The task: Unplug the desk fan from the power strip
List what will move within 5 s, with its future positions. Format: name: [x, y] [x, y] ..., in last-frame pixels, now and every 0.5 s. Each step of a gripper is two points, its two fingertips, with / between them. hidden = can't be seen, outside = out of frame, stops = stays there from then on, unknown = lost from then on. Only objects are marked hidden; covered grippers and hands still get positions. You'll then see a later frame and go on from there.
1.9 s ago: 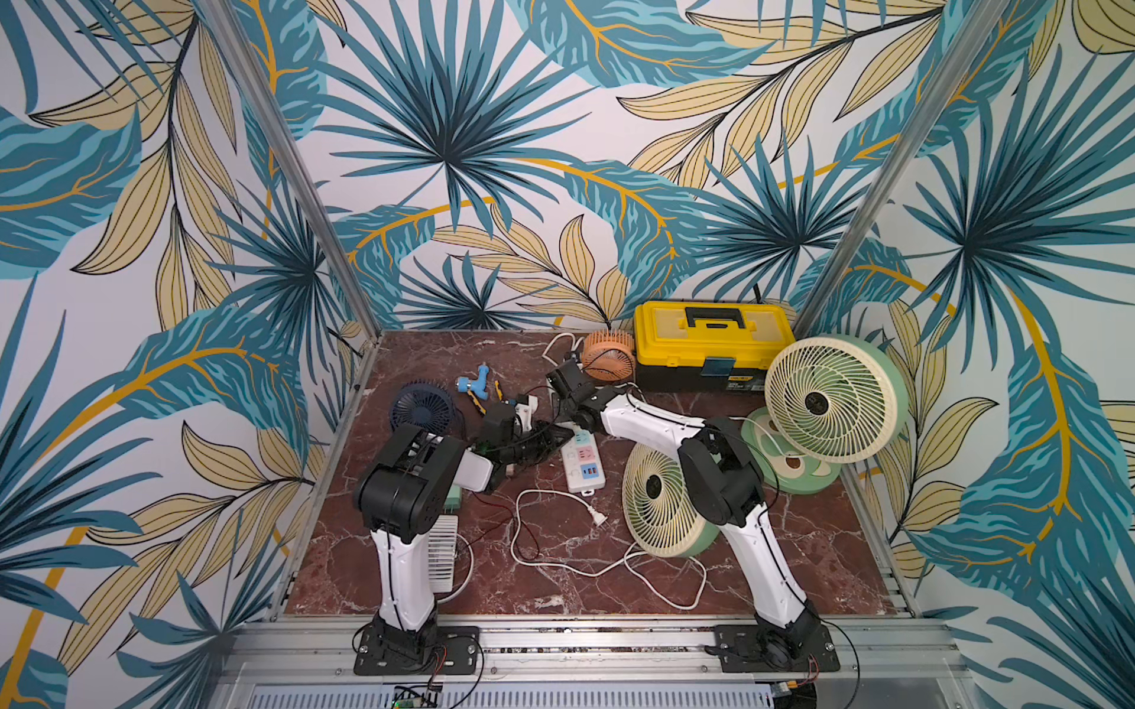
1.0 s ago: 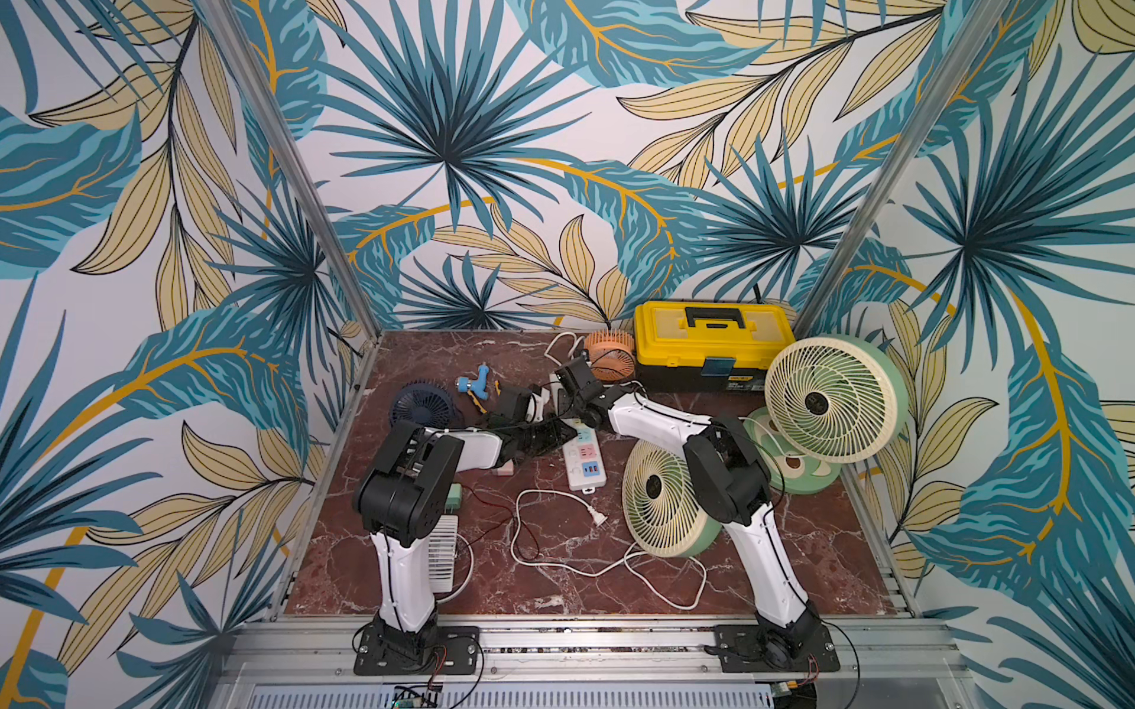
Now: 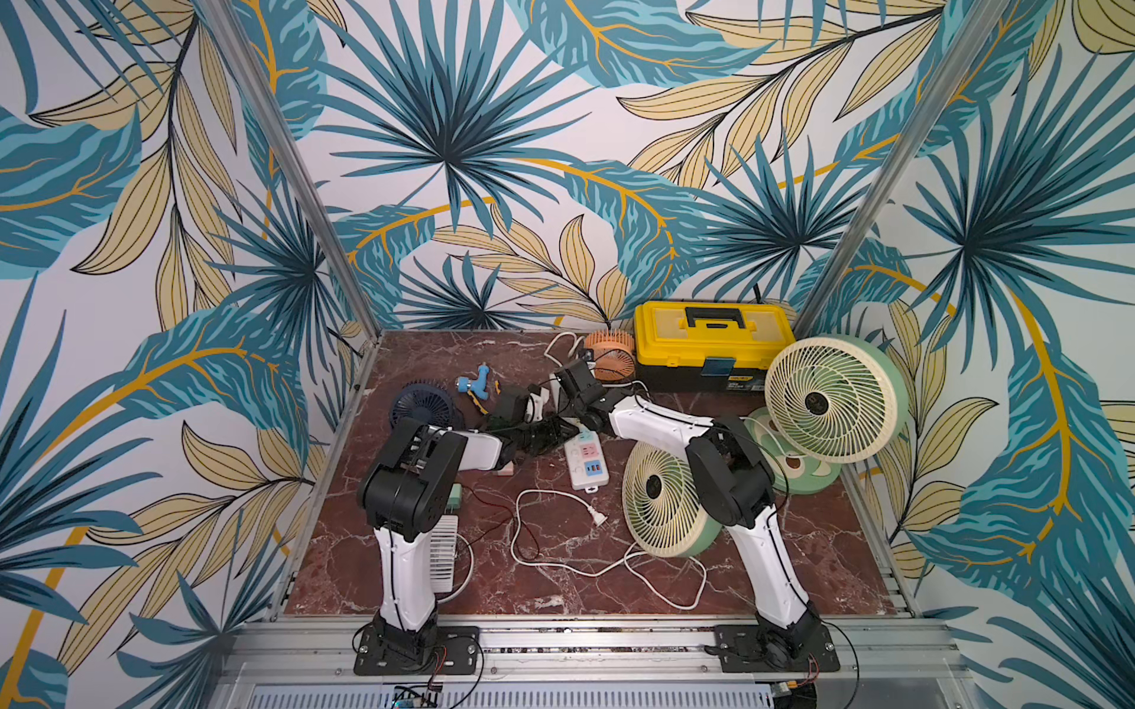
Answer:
white fan plug: hidden hidden [601, 411] [658, 408] [674, 412] [677, 416] hidden hidden hidden hidden hidden
robot's left gripper: [574, 436]/[579, 433] [573, 434]/[579, 430] [565, 433]/[572, 429] [560, 444]/[567, 438] [560, 432]/[568, 426] [557, 432]/[565, 426] [558, 432]/[566, 426] [559, 429]/[567, 423] [553, 398]/[564, 393] [557, 414]/[566, 409] [572, 433]/[580, 427]
robot's right gripper: [571, 396]/[577, 396] [574, 393]/[580, 393] [605, 383]/[611, 383] [663, 384]/[669, 385] [683, 398]/[689, 400] [679, 400]/[693, 404] [680, 388]/[700, 394] [634, 371]/[658, 373] [585, 402]/[607, 401] [571, 399]/[592, 398] [562, 382]/[583, 382]

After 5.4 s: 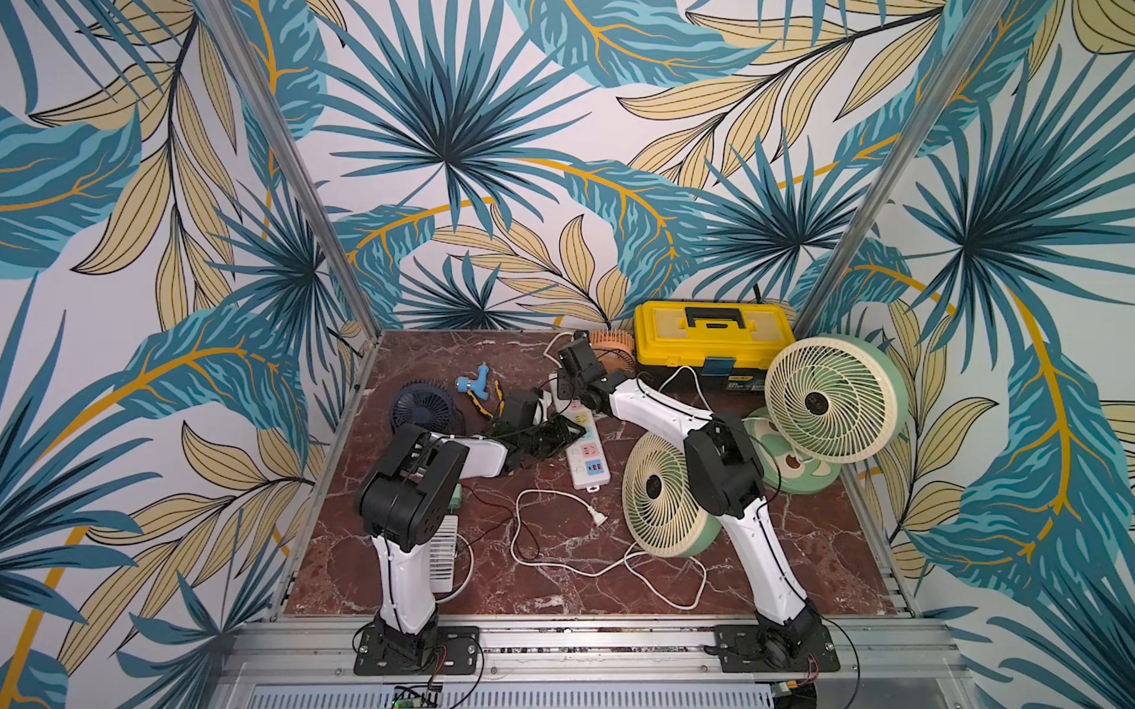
robot's left gripper: [579, 438]/[586, 432] [578, 438]/[585, 432] [578, 438]/[585, 432] [577, 437]/[584, 431] [577, 437]/[585, 431] [577, 437]/[584, 431] [569, 440]/[579, 434] [558, 412]/[570, 406] [530, 404]/[542, 397] [521, 404]/[533, 397] [505, 404]/[518, 396]
robot's right gripper: [562, 379]/[581, 379] [566, 381]/[576, 380] [566, 383]/[576, 382] [566, 386]/[577, 385] [568, 389]/[579, 388] [558, 374]/[569, 372] [587, 368]/[599, 368] [614, 374]/[626, 374] [619, 388]/[630, 389] stops

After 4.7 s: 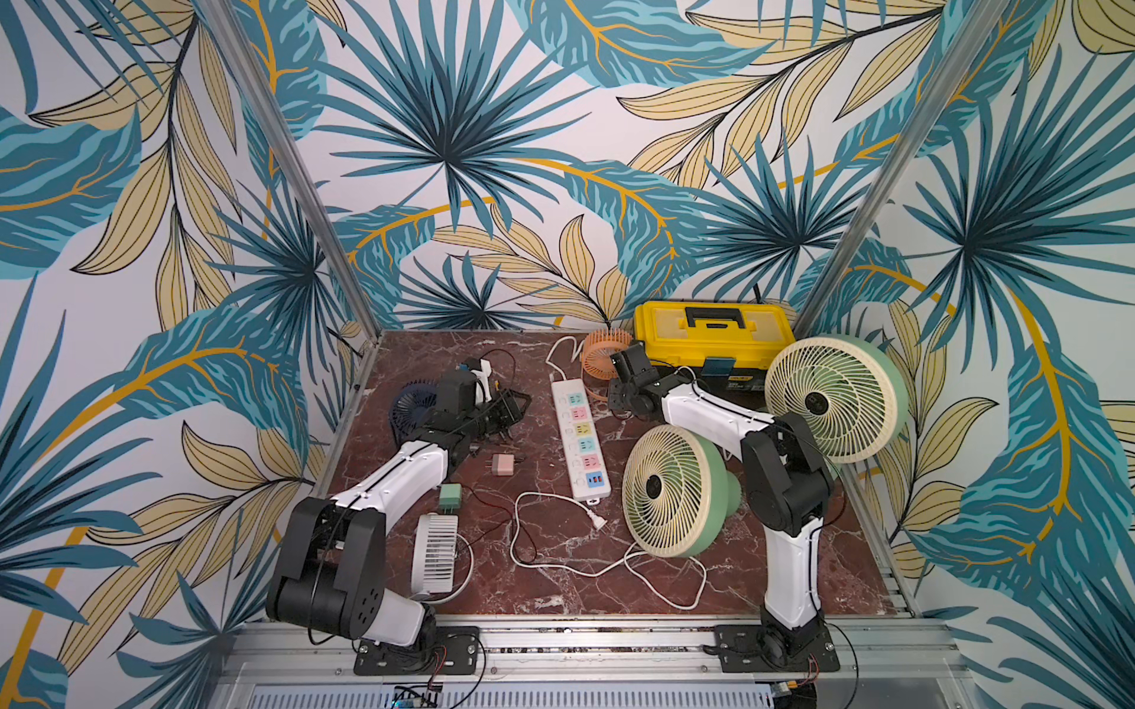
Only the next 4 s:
robot's left gripper: [517, 406]/[529, 398] [498, 403]/[511, 394] [472, 401]/[497, 393] [452, 409]/[491, 402] [443, 409]/[485, 407] [442, 406]/[484, 407] [444, 408]/[486, 411] [442, 401]/[485, 409] [443, 418]/[486, 427]
robot's right gripper: [618, 392]/[629, 393] [614, 394]/[631, 396] [620, 378]/[653, 380] [678, 378]/[726, 381] [720, 421]/[769, 427] [734, 447]/[780, 457] [725, 434]/[769, 438] [713, 424]/[756, 425] [710, 425]/[752, 425]

